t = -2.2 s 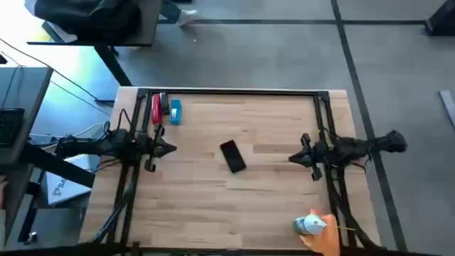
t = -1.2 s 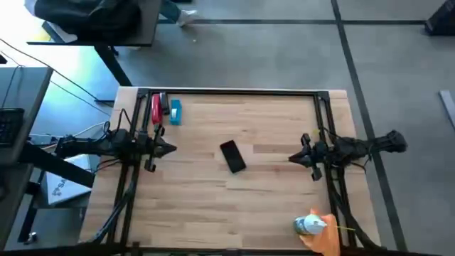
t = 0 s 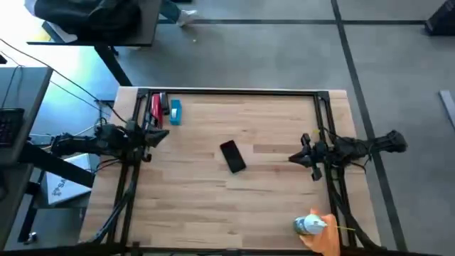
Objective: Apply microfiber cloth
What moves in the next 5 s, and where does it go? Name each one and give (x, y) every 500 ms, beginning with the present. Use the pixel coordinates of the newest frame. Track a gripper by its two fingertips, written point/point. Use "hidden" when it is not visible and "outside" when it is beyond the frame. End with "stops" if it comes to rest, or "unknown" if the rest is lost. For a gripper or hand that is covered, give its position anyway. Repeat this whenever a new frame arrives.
black smartphone: (233, 156) (233, 156) (233, 156) (232, 157) (224, 160) (217, 163) (211, 165) (212, 167) (212, 173) (206, 176) (206, 175)
left gripper: (169, 132)/(169, 131) (189, 163)/(189, 162) (195, 170)/(195, 169) (206, 164)/(206, 163) (208, 165)/(208, 164) (209, 166)/(209, 164) (209, 165)/(209, 163) (202, 159)/(202, 157) (202, 165)/(202, 163) (191, 166)/(190, 163) (193, 176)/(192, 174)
right gripper: (289, 158)/(289, 160) (289, 158)/(289, 160) (289, 158)/(289, 160) (289, 157)/(289, 159) (290, 153)/(290, 155) (290, 149)/(290, 151) (293, 146)/(293, 148) (296, 148)/(296, 150) (267, 154)/(267, 156) (226, 172)/(226, 174) (217, 179)/(218, 181)

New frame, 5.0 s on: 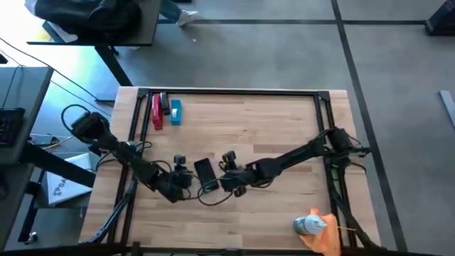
black smartphone: (206, 175) (213, 172) (220, 168) (221, 170) (220, 177) (219, 183) (219, 187) (217, 185) (219, 181) (219, 176) (218, 171)
left gripper: (193, 176)/(192, 174) (202, 181)/(201, 179) (209, 178)/(208, 176) (213, 179)/(213, 174) (216, 183)/(217, 175) (218, 187)/(221, 176) (217, 193)/(222, 178) (216, 191)/(221, 179) (220, 186)/(222, 179) (219, 178)/(221, 174) (219, 171)/(219, 168)
right gripper: (217, 179)/(218, 181) (217, 177)/(219, 180) (218, 169)/(221, 176) (217, 169)/(221, 178) (214, 176)/(218, 184) (212, 182)/(217, 191) (211, 184)/(218, 196) (210, 184)/(215, 194) (212, 182)/(216, 189) (211, 172)/(214, 178) (209, 163)/(212, 167)

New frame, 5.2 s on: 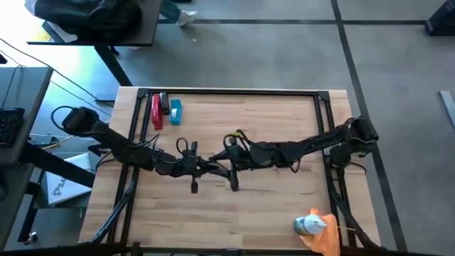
black smartphone: (218, 169) (216, 168) (214, 167) (210, 167) (207, 166) (208, 166) (208, 166) (208, 166) (201, 161) (205, 143) (209, 146)
left gripper: (219, 168)/(219, 166) (210, 168)/(210, 163) (201, 169)/(202, 161) (201, 169)/(202, 162) (200, 169)/(202, 161) (202, 168)/(203, 159) (204, 170)/(205, 161) (204, 169)/(205, 163) (199, 164)/(199, 160) (205, 142)/(205, 138) (208, 145)/(208, 141)
right gripper: (208, 159)/(211, 162) (205, 161)/(207, 164) (202, 163)/(203, 166) (203, 163)/(204, 167) (204, 164)/(205, 167) (205, 164)/(205, 168) (205, 164)/(206, 168) (205, 164)/(206, 168) (219, 154)/(214, 163) (267, 159)/(261, 170) (269, 171)/(265, 187)

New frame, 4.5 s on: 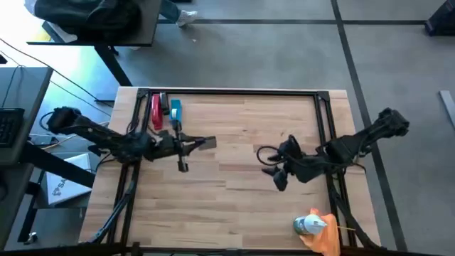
black smartphone: (205, 143) (209, 146) (210, 147) (210, 145) (210, 144) (210, 144) (210, 144) (210, 145) (211, 145) (211, 148) (210, 152)
spray can with white top: (309, 225) (309, 225) (308, 225) (307, 225) (306, 224) (304, 223) (304, 221) (305, 218) (303, 218) (285, 208) (256, 193)
left gripper: (205, 142)/(205, 138) (208, 145)/(208, 141) (210, 146)/(210, 142) (210, 143)/(210, 140) (210, 143)/(210, 139) (210, 143)/(210, 139) (210, 142)/(210, 139) (210, 144)/(210, 140) (210, 145)/(210, 141) (210, 147)/(210, 143) (210, 150)/(211, 146)
right gripper: (267, 159)/(261, 170) (269, 171)/(265, 187) (278, 186)/(276, 205) (298, 205)/(298, 224) (307, 212)/(306, 232) (306, 213)/(305, 231) (304, 211)/(309, 227) (303, 211)/(312, 224) (299, 211)/(309, 223) (280, 201)/(289, 215) (253, 186)/(261, 200)

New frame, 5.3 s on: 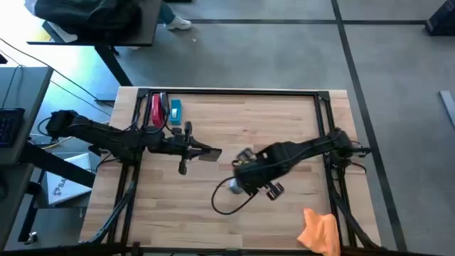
black smartphone: (210, 154) (208, 156) (206, 158) (209, 158) (211, 156) (216, 153) (229, 147) (242, 140) (248, 140) stops
spray can with white top: (240, 183) (245, 189) (250, 194) (252, 192) (252, 190) stops
left gripper: (210, 151)/(211, 148) (210, 152)/(211, 148) (209, 152)/(211, 149) (212, 151)/(213, 148) (214, 150)/(215, 146) (219, 146)/(219, 143) (230, 139)/(231, 136) (241, 132)/(242, 129) (248, 131)/(248, 128) stops
right gripper: (236, 177)/(244, 191) (241, 182)/(250, 195) (245, 187)/(257, 198) (246, 186)/(259, 196) (245, 184)/(257, 196) (244, 182)/(254, 194) (245, 177)/(251, 186) (246, 173)/(249, 177) (246, 173)/(247, 176) stops

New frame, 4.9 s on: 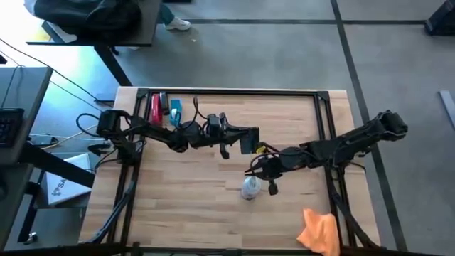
black smartphone: (250, 141) (250, 142) (250, 142) (247, 144) (244, 145) (241, 145) (239, 143) (228, 139) (215, 135) (211, 139) (213, 144)
left gripper: (249, 132)/(249, 129) (249, 133)/(249, 129) (249, 134)/(249, 130) (247, 136)/(247, 133) (245, 139)/(245, 135) (243, 141)/(242, 138) (241, 143)/(240, 140) (233, 143)/(232, 140) (224, 143)/(222, 140) (221, 152)/(218, 150) (224, 158)/(222, 156)
right gripper: (245, 173)/(245, 176) (245, 174)/(246, 177) (242, 174)/(242, 177) (242, 174)/(243, 177) (242, 174)/(243, 177) (242, 175)/(243, 178) (242, 175)/(243, 178) (246, 171)/(247, 174) (251, 166)/(253, 168) (258, 179)/(260, 181) (255, 190)/(257, 192)

